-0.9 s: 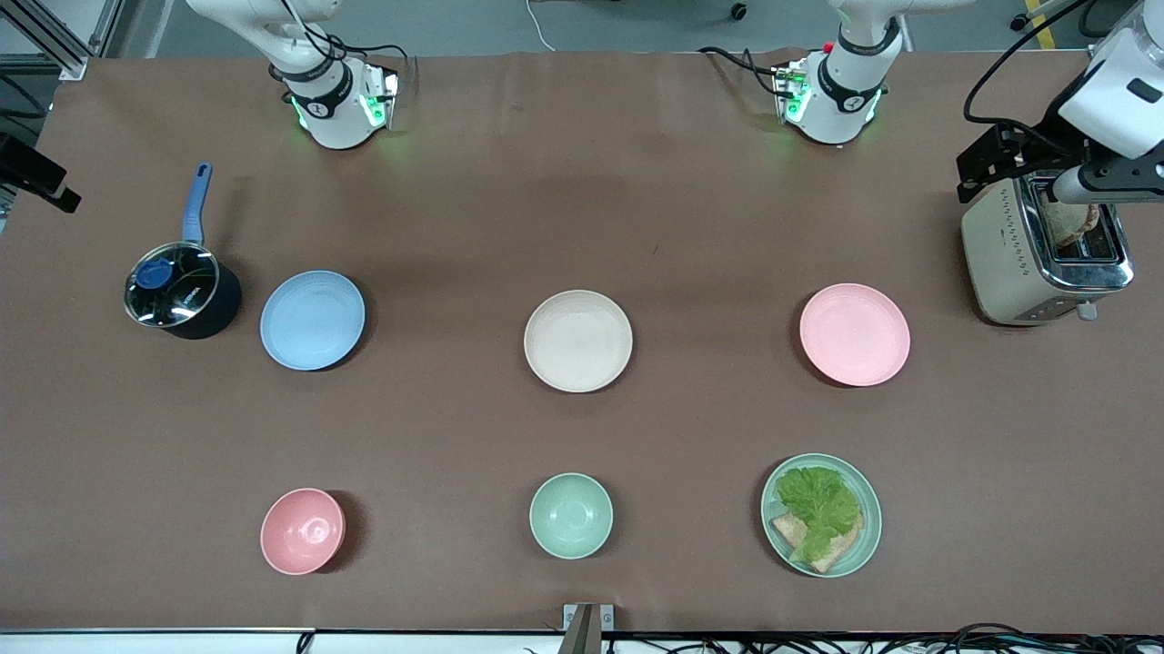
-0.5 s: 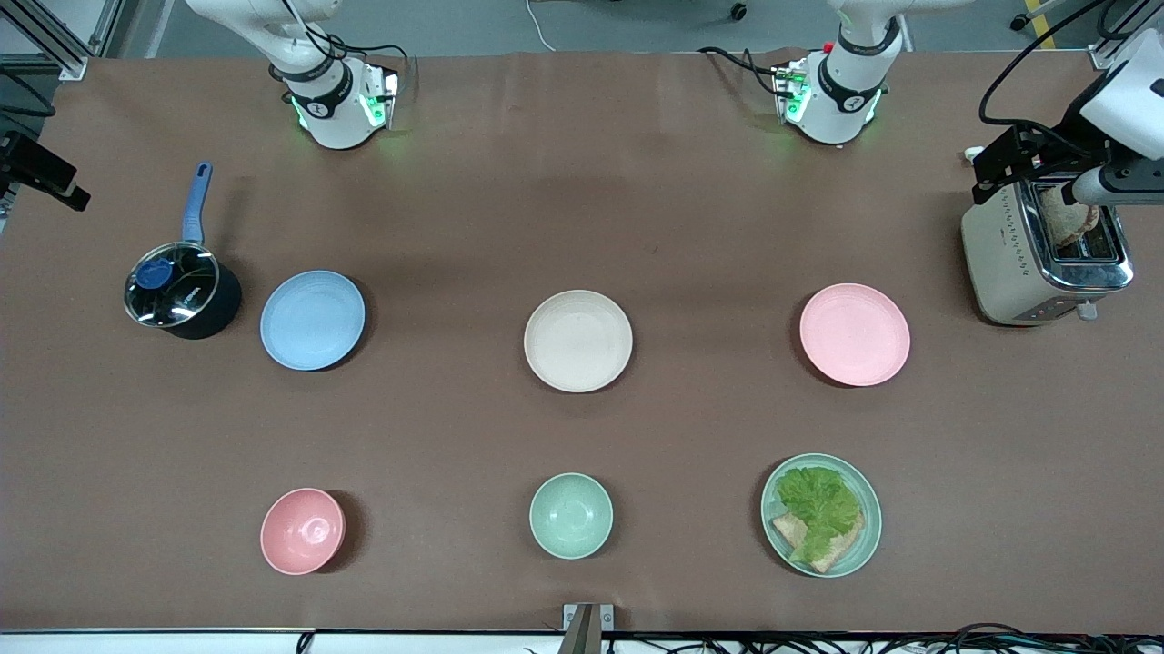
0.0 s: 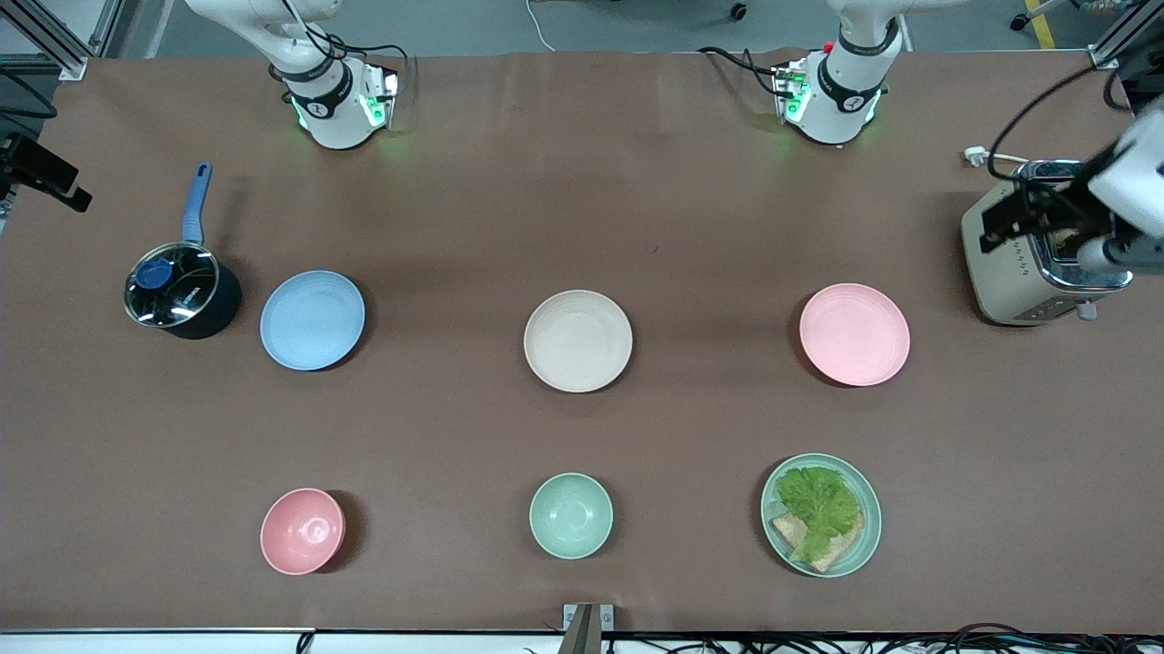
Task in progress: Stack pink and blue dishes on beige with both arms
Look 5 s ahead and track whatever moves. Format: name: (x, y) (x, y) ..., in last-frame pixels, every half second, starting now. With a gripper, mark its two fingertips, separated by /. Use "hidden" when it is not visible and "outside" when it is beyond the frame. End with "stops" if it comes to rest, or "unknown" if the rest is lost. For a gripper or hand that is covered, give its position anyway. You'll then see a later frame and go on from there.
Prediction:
pink plate: (855, 334) (855, 334) (855, 334) (855, 334) (854, 336) (814, 339) (702, 341) (609, 340) (592, 341) (585, 340) (583, 340)
blue plate: (313, 320) (313, 320) (313, 320) (313, 320) (313, 320) (314, 320) (318, 321) (290, 328) (307, 342) (404, 356) (464, 348)
robot's left gripper: (985, 246)/(1064, 250) (974, 325)/(1038, 339) (911, 355)/(960, 373) (894, 350)/(921, 365) (896, 355)/(907, 361) (891, 370)/(893, 371) (762, 348)/(764, 349) (660, 337)/(663, 337) (643, 337)/(645, 337) (631, 341)/(656, 341) (770, 378)/(829, 374)
robot's right gripper: (9, 194)/(85, 205) (23, 194)/(98, 204) (84, 262)/(150, 268) (160, 325)/(209, 319) (215, 339)/(255, 330) (254, 334)/(280, 327) (270, 332)/(272, 331) (244, 336)/(245, 336) (249, 343)/(251, 343) (354, 349)/(356, 349) (458, 337)/(460, 337)

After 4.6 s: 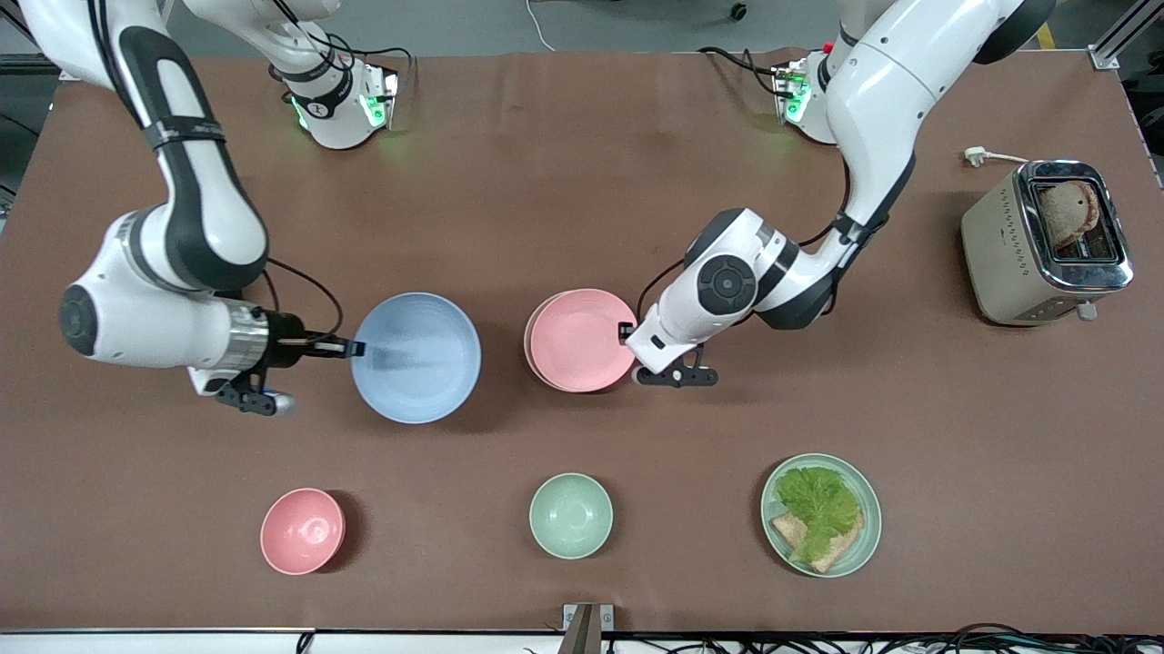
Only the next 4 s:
blue plate: (415, 358) (470, 347) (525, 336) (580, 326) stops
robot's left gripper: (630, 344)/(659, 345) (793, 376)/(855, 371) (948, 293)/(1031, 292) (975, 220)/(1062, 220) (969, 199)/(1051, 200) (970, 191)/(1051, 191) (970, 192)/(1051, 192) (978, 197)/(1060, 199) (987, 206)/(1071, 211)
robot's right gripper: (363, 348)/(365, 348) (468, 335)/(470, 335) (525, 322)/(527, 322) (532, 315)/(534, 315) (522, 319)/(536, 321) (386, 313)/(436, 319) (155, 301)/(216, 315) (20, 230)/(91, 244) (11, 217)/(84, 231)

